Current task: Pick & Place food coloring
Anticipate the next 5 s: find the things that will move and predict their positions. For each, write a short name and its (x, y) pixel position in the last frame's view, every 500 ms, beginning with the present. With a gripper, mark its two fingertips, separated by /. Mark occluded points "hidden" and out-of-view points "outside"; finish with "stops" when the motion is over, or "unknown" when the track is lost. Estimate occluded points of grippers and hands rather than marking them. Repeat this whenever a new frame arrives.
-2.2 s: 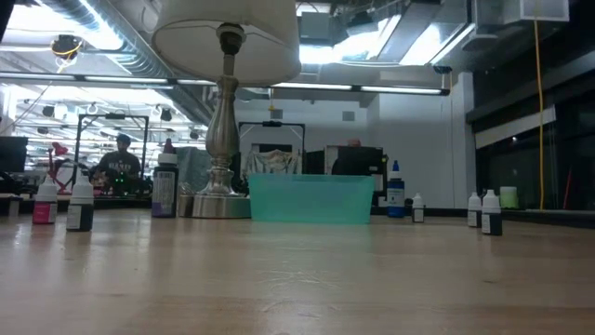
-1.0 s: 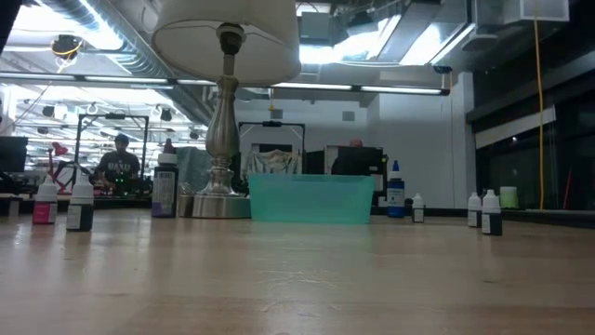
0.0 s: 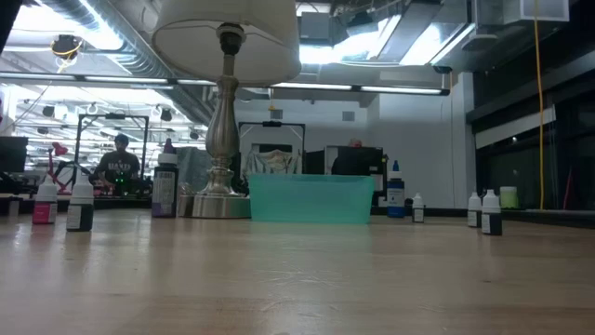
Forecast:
yellow food coloring bottle: hidden hidden hidden (362, 56) (346, 109) (337, 147) (328, 173) (329, 183) (332, 189) stops
robot's right gripper: outside outside outside (357, 35)/(360, 43) (339, 94)/(343, 98) (330, 137)/(334, 139) (320, 158)/(324, 159) (324, 164)/(327, 164) (324, 171)/(328, 172) (323, 171)/(328, 172) (326, 127)/(332, 130)

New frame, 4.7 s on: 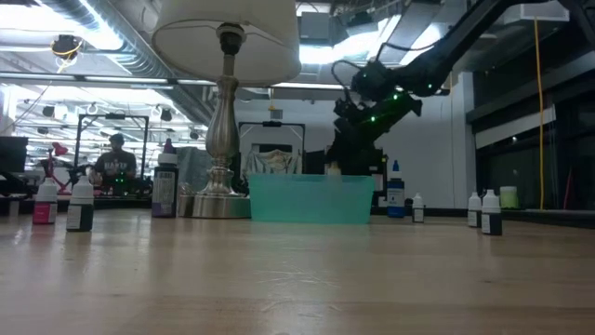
robot's left gripper: outside outside outside outside outside (119, 34)/(131, 8) (138, 93)/(160, 91) (135, 131)/(164, 129) (143, 154)/(175, 152) (150, 162)/(182, 161) (136, 184)/(170, 186)
robot's right gripper: (323, 161)/(329, 164) (332, 102)/(337, 107) (349, 22)/(351, 34) outside/(357, 7) outside outside outside outside outside outside outside

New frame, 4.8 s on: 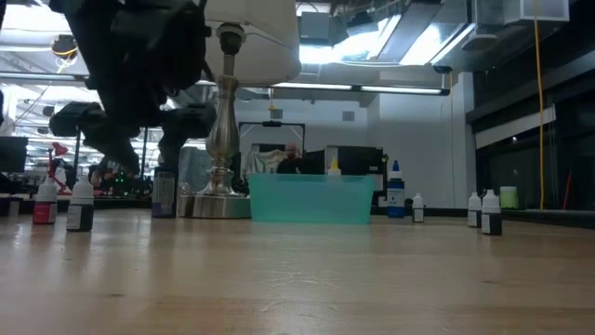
purple food coloring bottle: (165, 182) (165, 182) (165, 182) (165, 182) (171, 175) (192, 118) (218, 39) hidden hidden hidden hidden
robot's left gripper: (141, 171)/(174, 172) (141, 199)/(175, 202) (154, 190)/(185, 193) (156, 188)/(186, 193) (168, 187)/(183, 189) (193, 144)/(208, 143) outside outside outside outside outside

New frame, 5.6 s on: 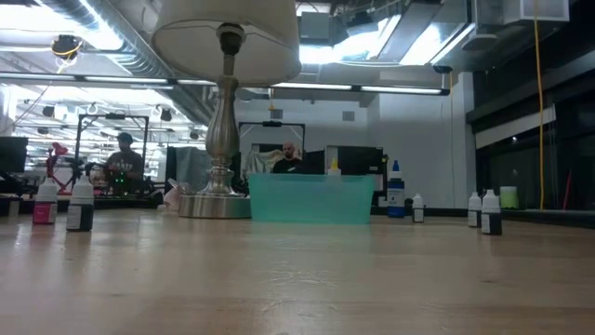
purple food coloring bottle: hidden hidden hidden hidden (347, 72) (330, 102) (313, 133) (304, 157) (306, 173) (308, 183) (309, 187)
robot's right gripper: outside outside outside (360, 38)/(365, 38) (337, 61)/(341, 63) (309, 108)/(311, 110) (297, 128)/(299, 130) (296, 143)/(298, 145) (298, 154)/(299, 157) (299, 158)/(300, 160) (302, 165)/(304, 167)

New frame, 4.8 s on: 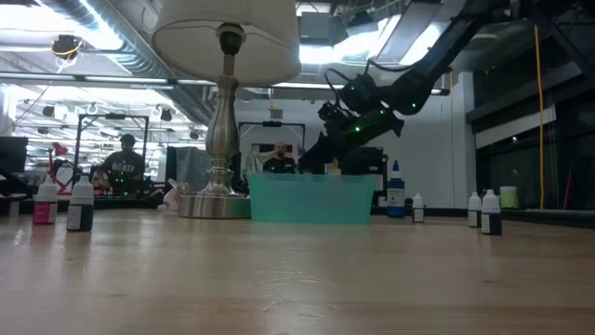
robot's right gripper: (300, 162)/(302, 164) (303, 167)/(305, 168) (305, 170)/(308, 172) (300, 143)/(303, 147) (338, 81)/(342, 85) (379, 14)/(383, 23) outside outside outside outside outside

